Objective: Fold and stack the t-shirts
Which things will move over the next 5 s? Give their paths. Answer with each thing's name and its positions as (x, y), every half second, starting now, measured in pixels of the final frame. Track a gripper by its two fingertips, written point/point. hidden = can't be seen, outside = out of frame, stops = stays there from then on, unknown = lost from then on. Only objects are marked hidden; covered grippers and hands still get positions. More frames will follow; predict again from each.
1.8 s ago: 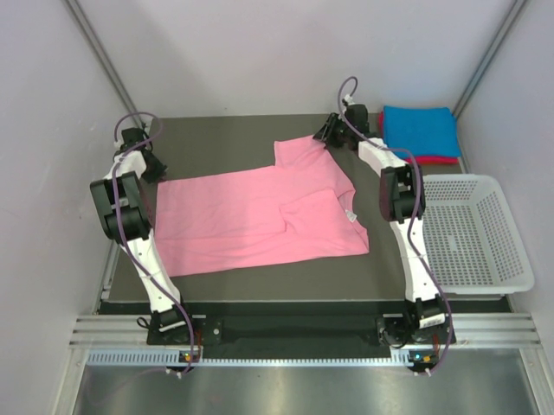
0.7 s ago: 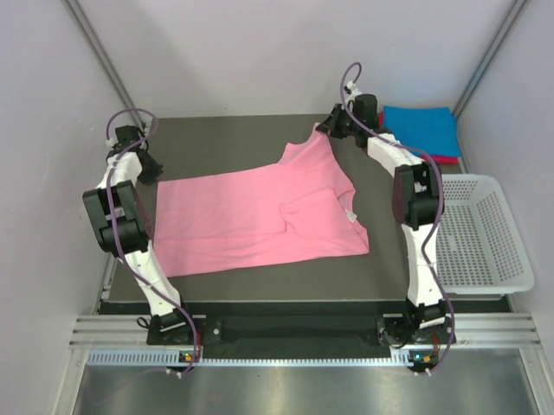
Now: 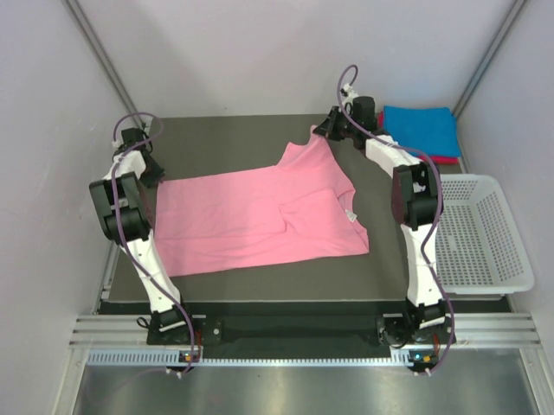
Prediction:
pink t-shirt: (263, 213) (263, 213) (263, 215) (262, 218) (262, 226) (262, 229) stops
robot's left gripper: (156, 185)/(160, 182) (158, 183)/(158, 183) (155, 183)/(155, 183) (154, 197)/(154, 197) (155, 211)/(155, 211) (155, 225)/(155, 225) (153, 228)/(153, 228) (143, 236)/(152, 229) (149, 236)/(157, 230) (147, 233)/(154, 225) (155, 241)/(160, 234)
robot's right gripper: (313, 132)/(313, 132) (313, 134)/(313, 134) (318, 139)/(318, 139) (326, 156)/(326, 156) (336, 173)/(336, 173) (341, 189)/(341, 189) (345, 194)/(345, 194) (344, 215)/(344, 215) stops

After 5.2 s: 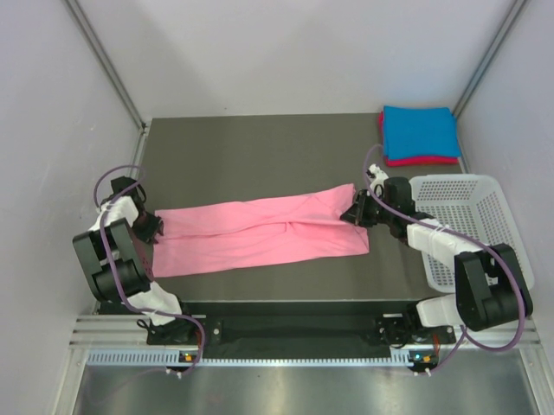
pink t-shirt: (262, 232) (262, 232) (262, 232) (262, 231) (262, 229) (262, 218) (260, 208) (259, 204) (259, 203) stops
robot's left gripper: (157, 242)/(161, 235) (153, 234)/(156, 228) (155, 237)/(157, 231) (157, 236)/(157, 236) (156, 219)/(156, 219) (158, 183)/(158, 183) (159, 169)/(159, 169) (167, 157)/(167, 157) (163, 169)/(163, 169) (165, 157)/(165, 157) (166, 155)/(166, 155)
robot's right gripper: (341, 217)/(341, 217) (341, 217)/(341, 217) (342, 215)/(342, 215) (342, 216)/(342, 216) (340, 188)/(340, 188) (323, 140)/(323, 140) (317, 131)/(317, 131) (319, 128)/(319, 128) (326, 130)/(326, 130) (329, 123)/(329, 123) (331, 129)/(331, 129)

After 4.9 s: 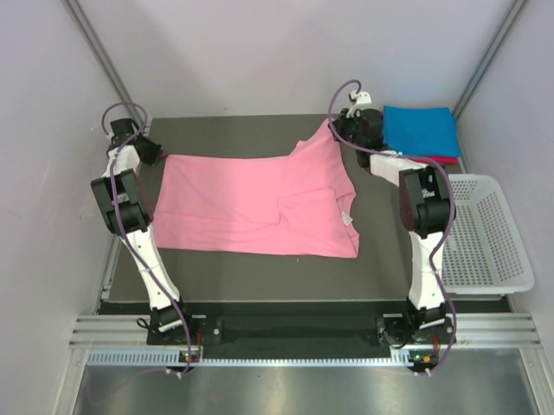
pink t-shirt: (259, 199) (257, 202) (256, 211) (255, 216) stops
robot's left gripper: (166, 155)/(166, 155) (166, 164)/(166, 164) (162, 185)/(162, 185) (155, 198)/(155, 198) (156, 208)/(156, 208) (153, 212)/(153, 212) (146, 212)/(150, 209) (210, 186)/(214, 183) (260, 205)/(263, 203) (266, 210)/(269, 208) (269, 214)/(272, 213)
robot's right gripper: (330, 124)/(330, 124) (336, 136)/(336, 136) (338, 160)/(338, 160) (339, 175)/(339, 175) (341, 200)/(341, 200) (338, 206)/(339, 206) (336, 218)/(340, 217) (340, 227)/(344, 226) (343, 223)/(348, 223) (342, 224)/(348, 224) (338, 221)/(344, 220)

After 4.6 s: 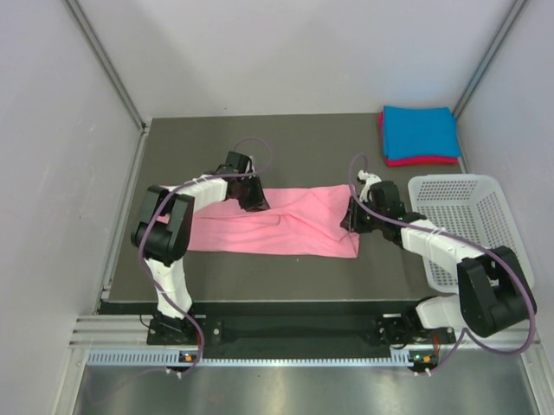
robot's left gripper: (266, 210)/(270, 209) (268, 214)/(272, 213) (269, 217)/(272, 216) (270, 219)/(274, 218) (270, 219)/(274, 218) (270, 220)/(274, 218) (270, 220)/(274, 219) (270, 220)/(274, 219) stops
robot's right gripper: (342, 224)/(347, 223) (336, 219)/(342, 219) (310, 196)/(316, 194) (301, 198)/(308, 195) (301, 196)/(307, 193) (302, 197)/(308, 193) (304, 195)/(304, 195) (297, 194)/(297, 194) (296, 193)/(296, 193) (288, 194)/(288, 194) (286, 198)/(292, 193)

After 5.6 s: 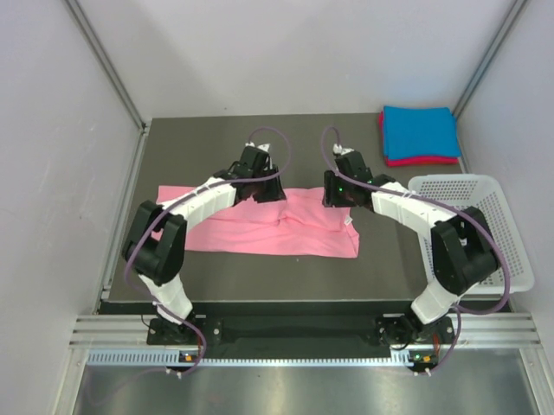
robot's left gripper: (278, 199)/(285, 198) (285, 207)/(291, 206) (287, 204)/(294, 204) (289, 202)/(294, 202) (289, 202)/(294, 202) (288, 201)/(293, 201) (286, 201)/(292, 201) (283, 202)/(289, 202) (290, 196)/(296, 198) (297, 201)/(303, 203) (304, 205)/(304, 205)
robot's right gripper: (325, 201)/(336, 201) (335, 209)/(346, 211) (335, 211)/(344, 212) (339, 213)/(339, 213) (329, 219)/(329, 219) (317, 229)/(317, 229) (309, 235)/(309, 235) (310, 237)/(310, 237) (319, 237)/(319, 237) stops

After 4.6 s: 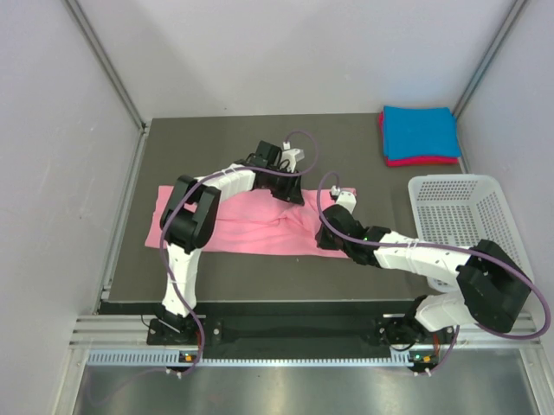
robot's left gripper: (298, 201)/(304, 204) (304, 206)/(304, 206) (300, 210)/(300, 210) (301, 212)/(301, 212) (298, 205)/(298, 205) (291, 202)/(291, 202) (287, 203)/(287, 203) (275, 202)/(282, 200) (285, 205)/(291, 204) (287, 216)/(292, 215) (282, 203)/(288, 202)
robot's right gripper: (318, 235)/(318, 235) (317, 237)/(317, 237) (314, 240)/(314, 240) (334, 228)/(334, 228) (336, 223)/(336, 223) (340, 218)/(340, 218) (341, 214)/(341, 214) (334, 205)/(343, 204) (327, 215)/(334, 214) (330, 228)/(336, 228) (341, 190)/(343, 190)

